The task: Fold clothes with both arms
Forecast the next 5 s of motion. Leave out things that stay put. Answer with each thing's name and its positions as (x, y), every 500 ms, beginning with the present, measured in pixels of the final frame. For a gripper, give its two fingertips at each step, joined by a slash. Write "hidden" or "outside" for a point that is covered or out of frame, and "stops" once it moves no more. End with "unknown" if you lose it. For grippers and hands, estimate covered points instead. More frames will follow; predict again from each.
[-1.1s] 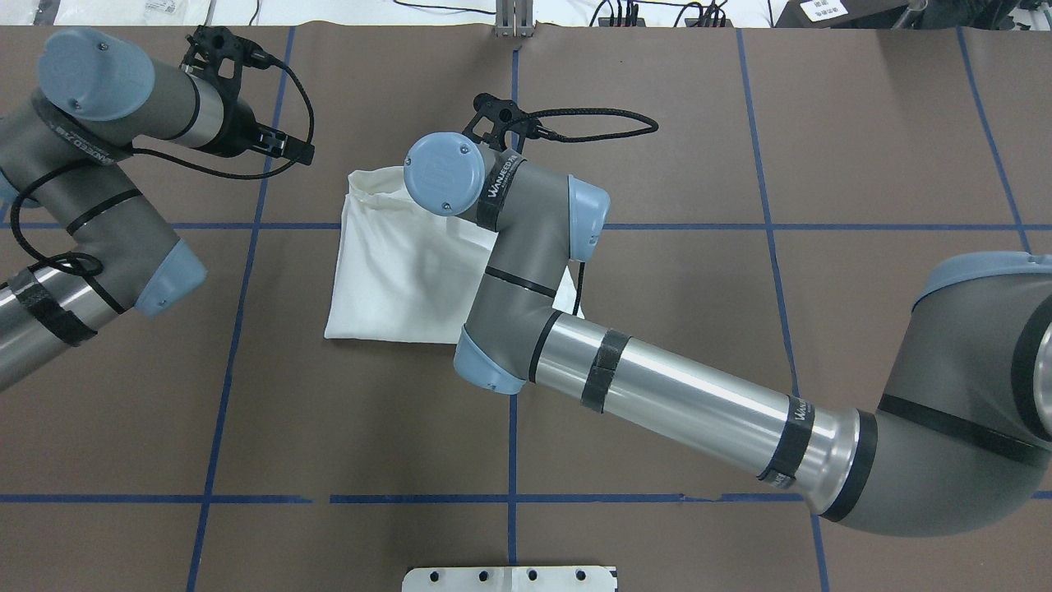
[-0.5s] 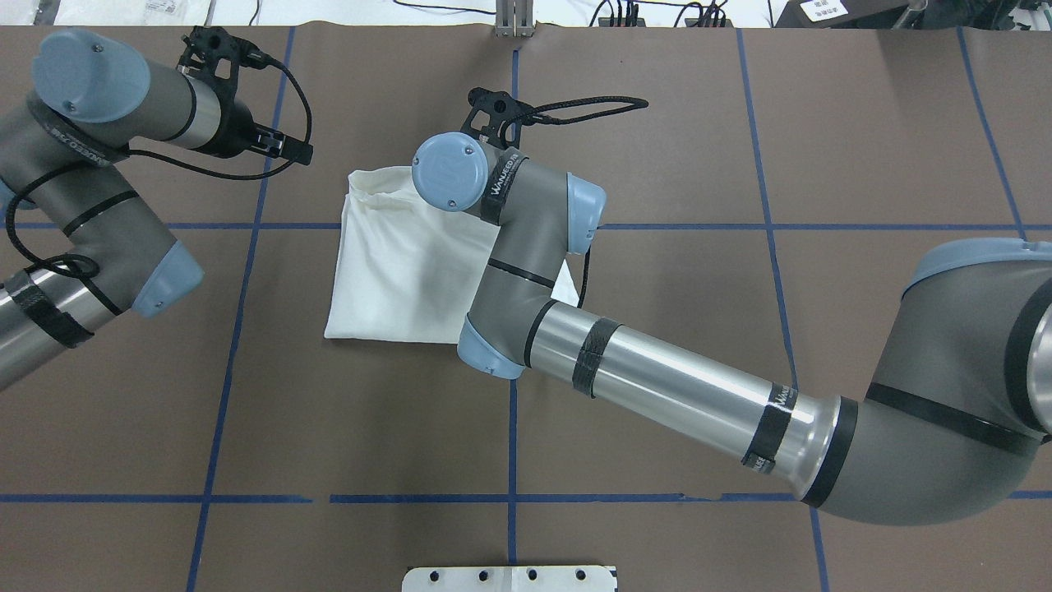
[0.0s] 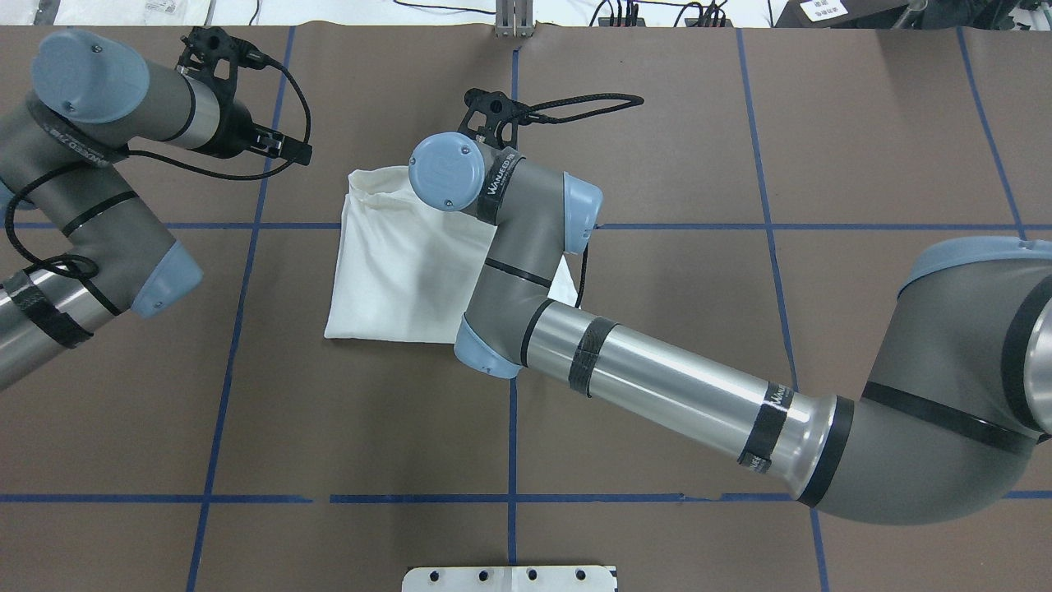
robot's left gripper: (254, 139)/(308, 157) (254, 139)/(307, 157) (254, 139)/(307, 157) (249, 142)/(303, 160) (247, 143)/(301, 162) (247, 145)/(301, 163) (247, 145)/(301, 163) (247, 145)/(301, 163) (247, 144)/(301, 163) (233, 145)/(287, 165) (76, 111)/(134, 143)
robot's right gripper: (495, 173)/(508, 177) (517, 166)/(517, 166) (540, 167)/(541, 167) (524, 156)/(548, 161) (460, 161)/(516, 173) (434, 224)/(489, 239) (473, 206)/(526, 220) (542, 155)/(594, 167) (546, 136)/(600, 145) (570, 122)/(632, 127) (731, 122)/(801, 114)

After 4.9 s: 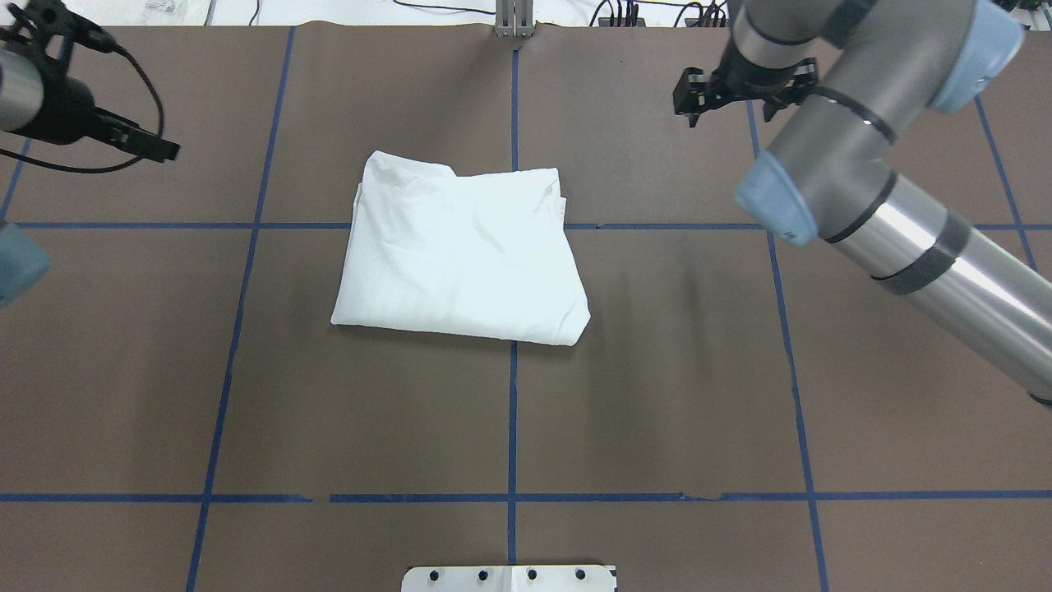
robot's left gripper: (112, 121)/(168, 150) outside outside outside outside outside outside outside outside outside outside
robot's right gripper: (701, 122)/(769, 115) (921, 137)/(989, 118) outside outside outside outside stops

